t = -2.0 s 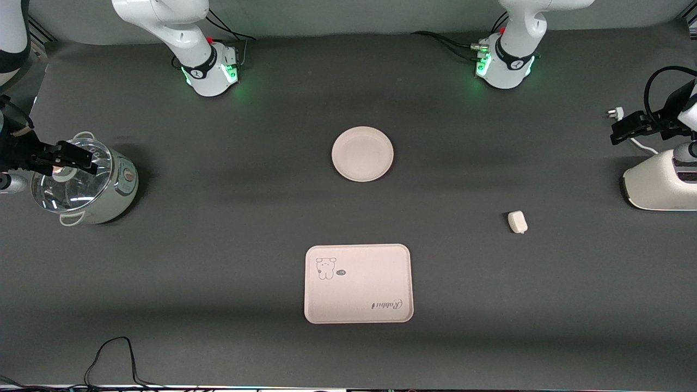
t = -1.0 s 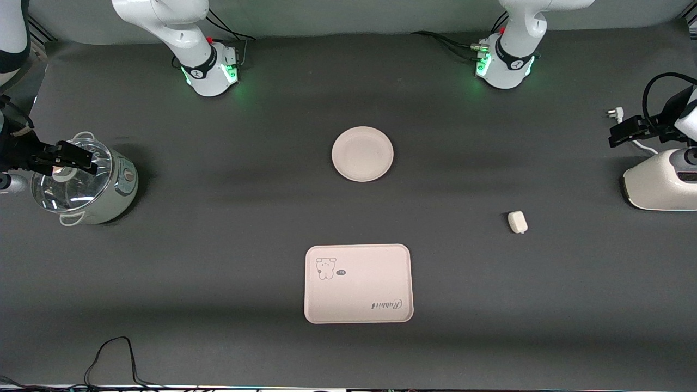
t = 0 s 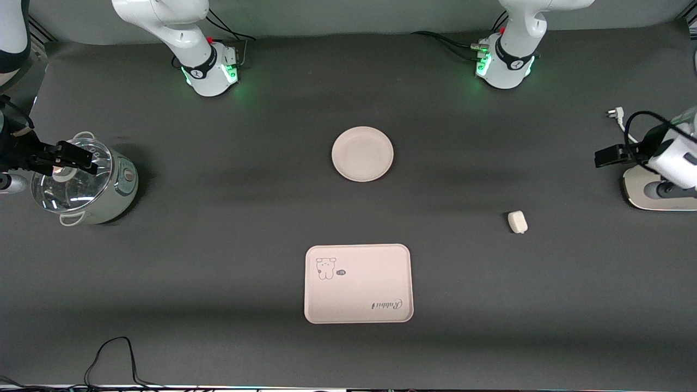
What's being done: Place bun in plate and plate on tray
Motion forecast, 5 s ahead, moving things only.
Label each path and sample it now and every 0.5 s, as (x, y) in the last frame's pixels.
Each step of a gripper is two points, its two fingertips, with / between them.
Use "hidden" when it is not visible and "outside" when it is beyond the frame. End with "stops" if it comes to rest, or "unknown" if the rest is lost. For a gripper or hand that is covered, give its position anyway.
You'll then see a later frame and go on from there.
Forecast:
small white bun: (517, 222) (517, 222) (517, 222) (517, 222) (517, 222) (522, 224) (552, 206) (585, 178) (539, 165) (431, 155) (368, 146)
robot's left gripper: (599, 163)/(643, 160) (568, 182)/(606, 180) (531, 209)/(563, 208) (507, 219)/(537, 218) (503, 216)/(531, 215) (512, 218)/(521, 218) (540, 200)/(553, 199) (579, 166)/(595, 165) (527, 154)/(543, 153) (420, 152)/(434, 150) (361, 158)/(373, 155)

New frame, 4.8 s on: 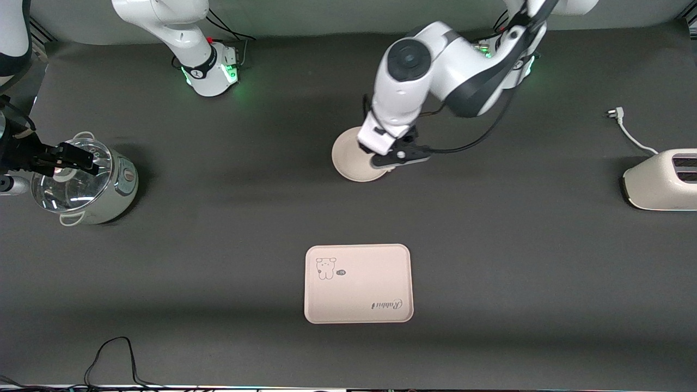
small white bun: (368, 146) hidden hidden hidden (364, 160) stops
robot's left gripper: (375, 154)/(388, 152) (350, 161)/(361, 158) (357, 156)/(367, 153) (350, 159)/(374, 150) (390, 180)/(419, 166) (500, 193)/(538, 183) (590, 193)/(633, 186) (587, 189)/(631, 183) (591, 183)/(638, 176) (594, 177)/(639, 172) (594, 176)/(638, 171)
robot's right gripper: (55, 172)/(95, 171) (55, 172)/(95, 171) (55, 172)/(95, 171) (55, 172)/(95, 171) (59, 172)/(99, 170) (105, 164)/(146, 155) (193, 141)/(232, 132) (289, 101)/(327, 94) (302, 103)/(337, 97) (306, 131)/(336, 127) (314, 147)/(342, 144)

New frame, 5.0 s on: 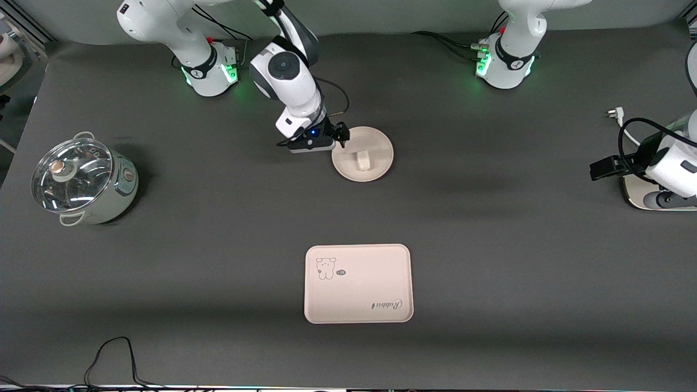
small white bun: (364, 160) (364, 160) (364, 160) (363, 162) (364, 163) (364, 182) (362, 241) (361, 286) (362, 295) stops
round white plate: (363, 154) (363, 154) (363, 154) (363, 156) (364, 157) (365, 177) (364, 233) (363, 276) (365, 287) stops
robot's right gripper: (314, 148)/(342, 146) (318, 157)/(343, 154) (325, 158)/(339, 157) (333, 158)/(334, 158) (330, 162)/(331, 162) (331, 166)/(332, 166) (325, 231)/(326, 231) (329, 271)/(331, 272) (332, 278)/(333, 279) (326, 277)/(342, 280) (313, 262)/(343, 267)

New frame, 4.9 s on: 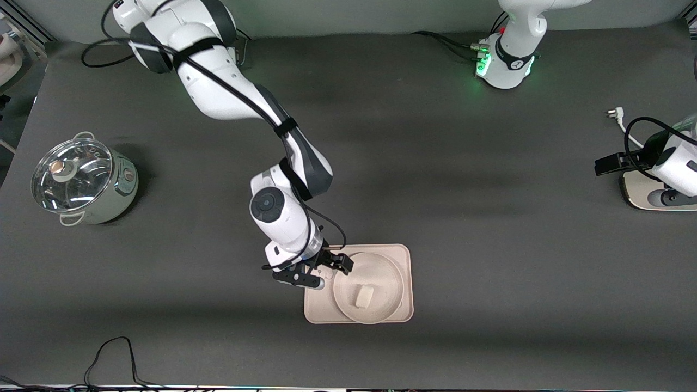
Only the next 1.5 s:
robot's right gripper: (317, 267)/(345, 272) (256, 236)/(292, 240) (136, 186)/(176, 181) (65, 179)/(106, 173)

